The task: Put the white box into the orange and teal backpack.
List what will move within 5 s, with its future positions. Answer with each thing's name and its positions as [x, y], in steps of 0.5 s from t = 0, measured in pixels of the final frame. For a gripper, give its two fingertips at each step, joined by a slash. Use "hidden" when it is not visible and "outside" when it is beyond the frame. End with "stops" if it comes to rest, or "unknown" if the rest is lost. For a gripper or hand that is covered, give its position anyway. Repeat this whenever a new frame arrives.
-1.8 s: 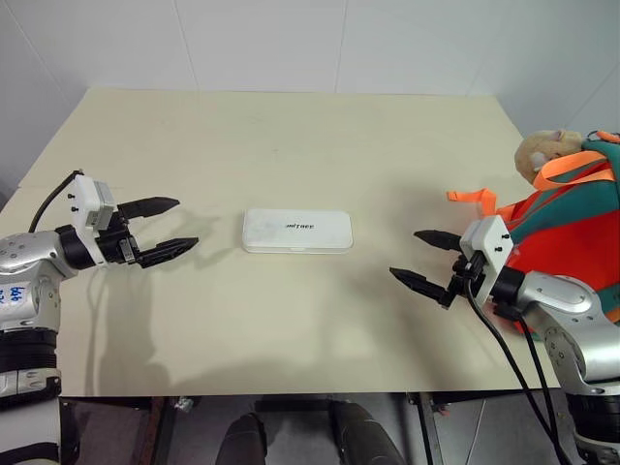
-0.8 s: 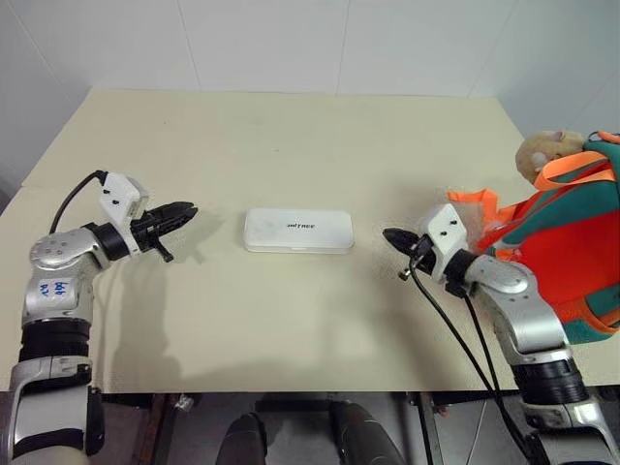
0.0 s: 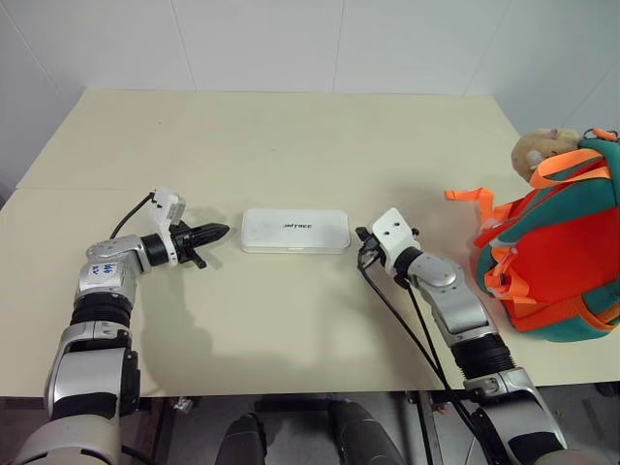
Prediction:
white box: [297, 231] [297, 239] [297, 247] [299, 259] [303, 278] [310, 283] [310, 283] [310, 283] [309, 283] [306, 281] [304, 280]
left gripper: [229, 227]/[230, 230] [232, 235]/[233, 239] [236, 244]/[237, 248] [240, 255]/[240, 260] [242, 279]/[242, 284] [241, 290]/[242, 294] [220, 238]/[234, 246] [220, 231]/[226, 238] [235, 251]/[225, 259] [251, 264]/[241, 277] [262, 268]/[250, 284]
right gripper: [358, 228]/[356, 231] [358, 238]/[355, 241] [357, 249]/[355, 252] [359, 261]/[357, 264] [365, 276]/[363, 280] [381, 272]/[378, 275] [397, 254]/[381, 280] [396, 242]/[376, 278] [387, 238]/[368, 275] [382, 240]/[365, 277] [379, 242]/[364, 280]

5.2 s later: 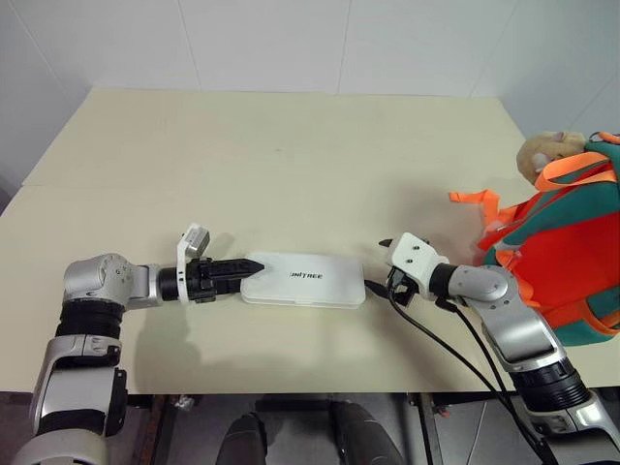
white box: [303, 280] [303, 278] [307, 251] [310, 224] [304, 218] [296, 216] [292, 216] [293, 215] [288, 214] [268, 196] [249, 183]
orange and teal backpack: [566, 244] [566, 244] [566, 244] [566, 244] [566, 242] [567, 237] [564, 236] [564, 236] [545, 228] [468, 216] [432, 230]
tan plush zipper charm: [547, 157] [547, 157] [547, 157] [547, 157] [550, 154] [555, 149] [551, 147] [552, 147] [510, 147] [381, 178] [356, 229]
left gripper: [264, 266]/[252, 283] [267, 273]/[255, 281] [267, 250]/[255, 263] [267, 227]/[255, 245] [262, 221]/[250, 241] [254, 219]/[243, 239] [250, 220]/[239, 240] [250, 218]/[239, 239] [246, 216]/[235, 236] [230, 196]/[221, 215] [209, 185]/[201, 199]
right gripper: [378, 243]/[363, 281] [378, 246]/[363, 284] [428, 240]/[395, 265] [479, 234]/[426, 246] [514, 235]/[461, 235] [534, 212]/[488, 206] [531, 199]/[492, 190] [521, 182]/[514, 182] [480, 175]/[472, 173] [382, 212]/[373, 217] [387, 267]/[386, 277]

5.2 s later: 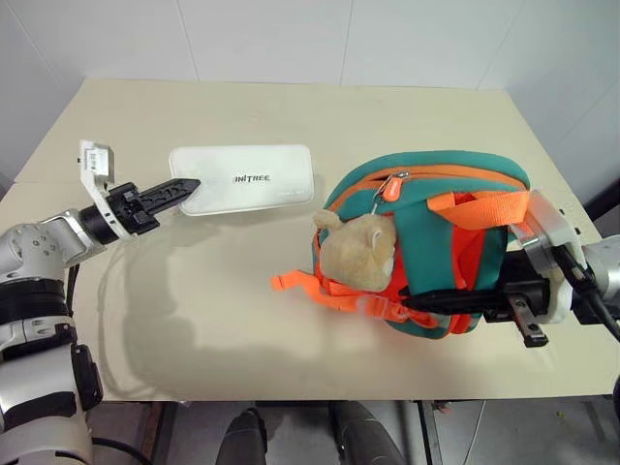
white box: [241, 179] [244, 162] [257, 152] [286, 171] [321, 198] [373, 215] [407, 223] hidden hidden hidden hidden
orange and teal backpack: [421, 238] [427, 226] [425, 223] [425, 223] [426, 224] [427, 223] [427, 224] [424, 225] [421, 225] [419, 221] [419, 212]
tan plush zipper charm: [356, 251] [379, 235] [376, 233] [379, 236] [384, 240] [382, 238] [386, 237] [381, 238] [369, 238] [369, 228] [372, 213]
left gripper: [201, 182]/[193, 194] [191, 170]/[180, 158] [198, 162]/[186, 146] [231, 177]/[222, 158] [272, 199]/[268, 177] [334, 214]/[332, 191] [369, 226]/[368, 197] [344, 223]/[340, 181] [344, 227]/[334, 183] [380, 245]/[359, 205] [384, 236]/[366, 208]
right gripper: [400, 292]/[402, 302] [416, 266]/[415, 274] [411, 261]/[408, 268] [408, 260]/[405, 267] [405, 260]/[402, 267] [402, 259]/[399, 265] [402, 259]/[399, 266] [403, 260]/[400, 267] [399, 261]/[396, 267] [394, 253]/[390, 260] [393, 238]/[389, 245]

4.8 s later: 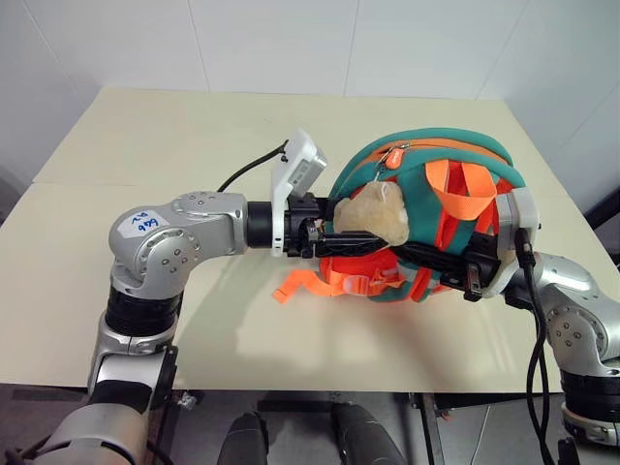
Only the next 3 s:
orange and teal backpack: [419, 213] [419, 211] [414, 214] [411, 217] [409, 219] [416, 231] [418, 229]
tan plush zipper charm: [372, 216] [360, 207] [304, 200] [274, 230] [277, 270] [276, 255] [291, 259]
left gripper: [388, 242]/[368, 208] [366, 227]/[351, 205] [306, 219]/[295, 197] [271, 246]/[266, 225] [271, 284]/[273, 264] [276, 274]/[272, 243] [246, 243]/[241, 204]
right gripper: [393, 242]/[389, 249] [395, 233]/[391, 239] [403, 227]/[398, 234] [404, 232]/[399, 239] [404, 235]/[399, 242] [409, 258]/[403, 281] [513, 235]/[499, 284]

